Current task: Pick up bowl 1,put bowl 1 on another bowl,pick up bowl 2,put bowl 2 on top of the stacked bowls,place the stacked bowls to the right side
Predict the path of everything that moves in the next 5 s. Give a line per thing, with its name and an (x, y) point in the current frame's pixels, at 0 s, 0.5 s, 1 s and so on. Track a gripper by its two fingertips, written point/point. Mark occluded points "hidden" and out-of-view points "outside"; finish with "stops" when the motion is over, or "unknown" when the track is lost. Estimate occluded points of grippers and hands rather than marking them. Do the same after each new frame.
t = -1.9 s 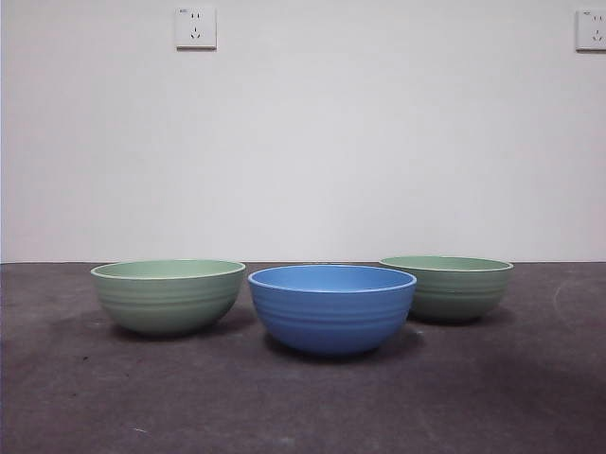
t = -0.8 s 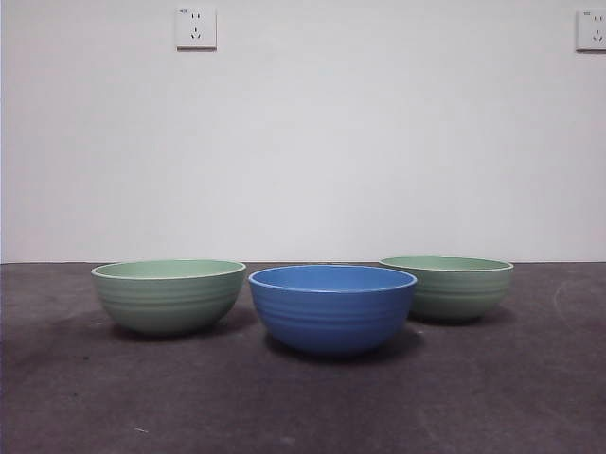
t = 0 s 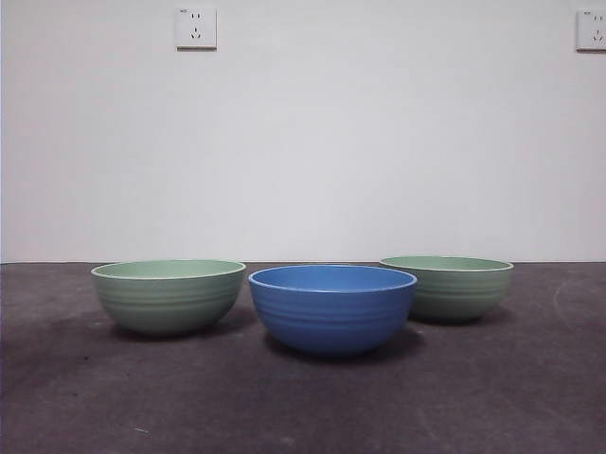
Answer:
green bowl: (447, 288) (447, 288) (447, 288) (447, 288) (447, 288) (449, 281) (403, 202) (349, 261) (333, 287) stops
left black gripper: outside outside outside outside outside outside outside outside (12, 75)/(0, 112) (93, 174)/(23, 208) (141, 257)/(72, 271)
right black gripper: outside (578, 27)/(604, 64) (522, 88)/(604, 125) (481, 188)/(571, 223) (473, 255)/(544, 278) (497, 272)/(518, 278) (459, 197)/(470, 201) (408, 246)/(418, 248) (379, 268)/(415, 275) (412, 103)/(458, 119) outside

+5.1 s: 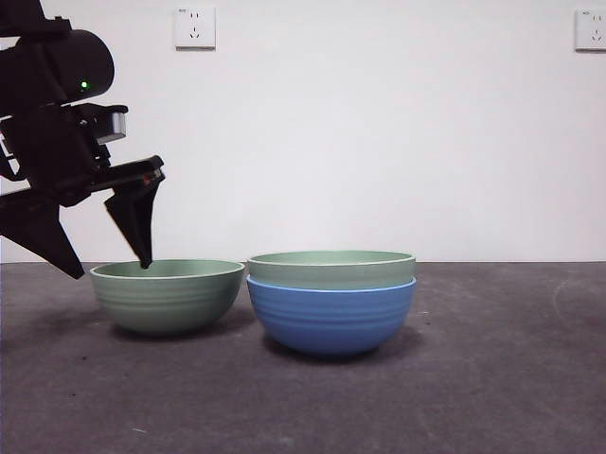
green bowl: (332, 288) (332, 288) (332, 288) (332, 288) (332, 288) (332, 288) (332, 288) (335, 284) (390, 240) (476, 259) (474, 272)
green bowl: (169, 297) (161, 297) (210, 183) (313, 224) (330, 264) (331, 267) (331, 267) (336, 261) (391, 218) (478, 237) (475, 254)
blue bowl: (332, 309) (332, 309) (332, 309) (332, 309) (332, 309) (332, 309) (332, 309) (334, 307) (389, 261) (476, 278) (474, 291)
left black gripper: (146, 267)/(79, 277) (109, 279)/(97, 281) (155, 166)/(148, 167) (256, 209)/(248, 209) (278, 248)/(255, 255) (278, 99)/(236, 113) outside outside outside outside outside
right black gripper: outside outside outside outside (560, 3)/(604, 40) (461, 29)/(542, 69) (376, 244)/(456, 277) (392, 268)/(418, 284) (441, 224)/(467, 238) (525, 246)/(548, 259) (519, 257)/(548, 275)

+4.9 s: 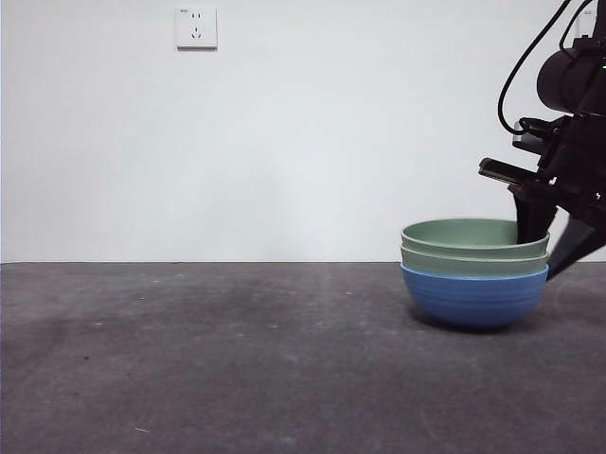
right black gripper: (520, 261)/(546, 279) (511, 233)/(560, 247) outside outside outside outside outside outside outside outside outside

